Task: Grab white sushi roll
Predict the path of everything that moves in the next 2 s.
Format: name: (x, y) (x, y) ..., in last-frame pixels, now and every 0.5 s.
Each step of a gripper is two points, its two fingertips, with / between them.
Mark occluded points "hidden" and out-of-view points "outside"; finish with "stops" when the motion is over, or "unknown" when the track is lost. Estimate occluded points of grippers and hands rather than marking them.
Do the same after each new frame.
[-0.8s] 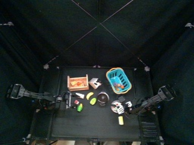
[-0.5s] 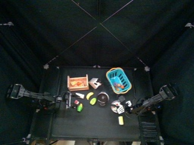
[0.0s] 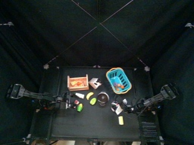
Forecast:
left gripper: (79, 97)/(77, 105) (80, 96)/(79, 104) (81, 94)/(81, 102) stops

